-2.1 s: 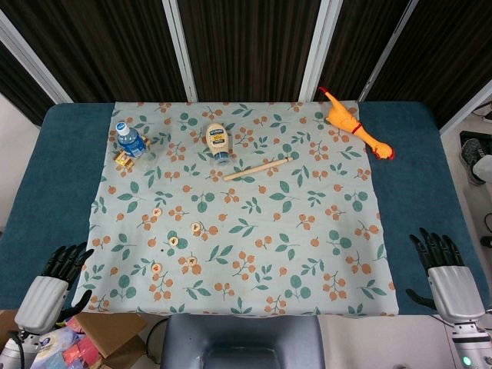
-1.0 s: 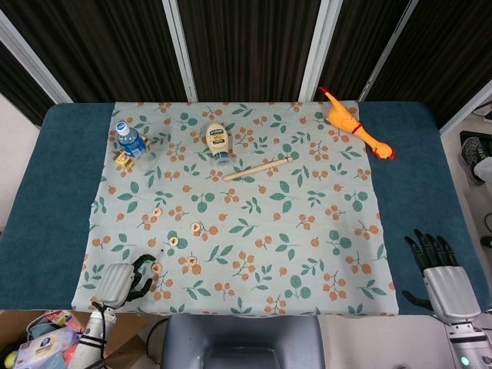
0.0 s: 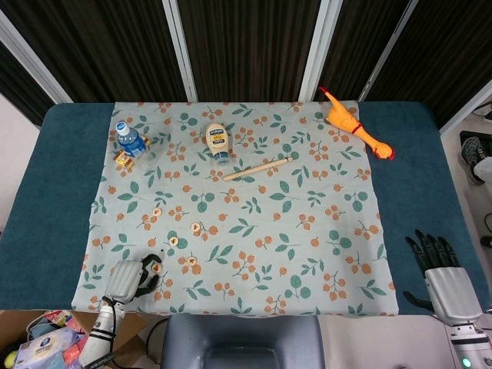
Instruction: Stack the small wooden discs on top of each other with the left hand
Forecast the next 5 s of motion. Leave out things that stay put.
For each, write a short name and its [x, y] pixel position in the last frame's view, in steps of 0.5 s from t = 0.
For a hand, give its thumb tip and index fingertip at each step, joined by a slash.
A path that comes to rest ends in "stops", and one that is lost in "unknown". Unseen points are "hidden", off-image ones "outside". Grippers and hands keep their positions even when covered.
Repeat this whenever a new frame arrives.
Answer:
small wooden disc: [156, 268] [156, 269] [154, 259] [166, 244] [170, 240] stops
left robot hand: [158, 275]/[161, 262] [158, 275]/[161, 265] [156, 265]/[158, 255] [168, 248]/[169, 238] [173, 245]/[174, 235] [175, 246]/[177, 235] [178, 251]/[182, 234] [188, 266]/[193, 250] [191, 268]/[195, 253] [192, 269]/[195, 256] [192, 267]/[195, 258]

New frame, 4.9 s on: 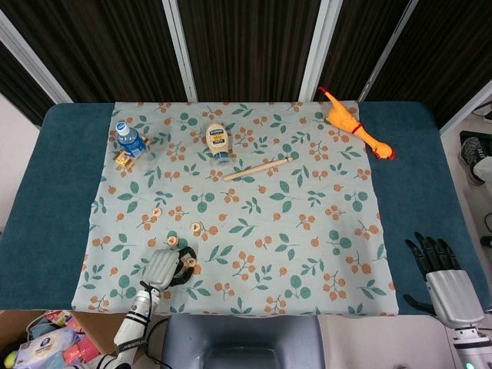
small wooden disc: [191, 262] [189, 262] [176, 240] [171, 236] [172, 239] [172, 240] [172, 240] [172, 240] hidden hidden hidden
left robot hand: [192, 268]/[195, 258] [191, 267]/[193, 258] [178, 246]/[180, 236] [172, 241]/[174, 231] [173, 244]/[175, 234] [174, 244]/[176, 234] [177, 242]/[180, 230] [186, 236]/[189, 222] [193, 232]/[196, 217] [198, 233]/[200, 219] [195, 233]/[197, 221]

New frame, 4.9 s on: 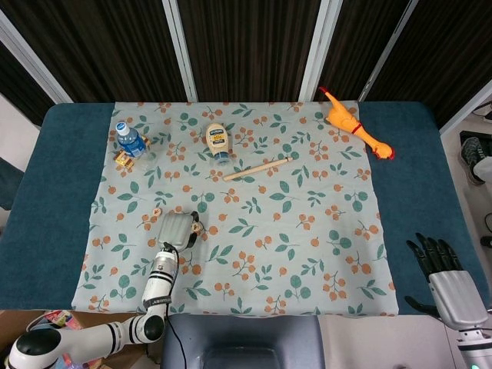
small wooden disc: [196, 227] [195, 227] [192, 227] [185, 227] [177, 233] [172, 237] stops
left robot hand: [195, 233]/[197, 221] [195, 233]/[196, 223] [192, 231]/[194, 221] [186, 233]/[188, 222] [177, 238]/[179, 228] [172, 242]/[174, 232] [171, 244]/[173, 232] [168, 235]/[170, 222] [159, 212]/[160, 198] [155, 212]/[156, 200] [156, 216]/[157, 205]

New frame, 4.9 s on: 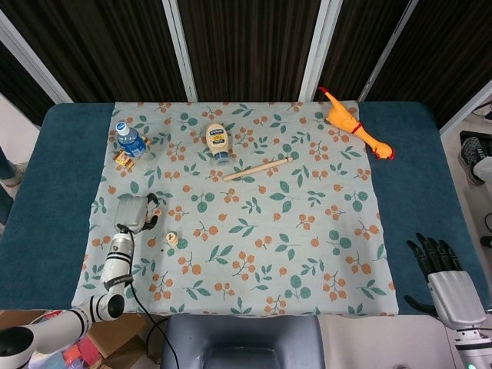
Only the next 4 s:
small wooden disc: [157, 211] [157, 211] [159, 212] [161, 217] [162, 236] [169, 235] stops
left robot hand: [156, 216]/[157, 204] [157, 217]/[157, 207] [160, 217]/[160, 207] [162, 222]/[163, 212] [161, 242]/[163, 230] [168, 241]/[169, 230] [169, 241]/[171, 230] [169, 242]/[172, 230] [144, 255]/[146, 226]

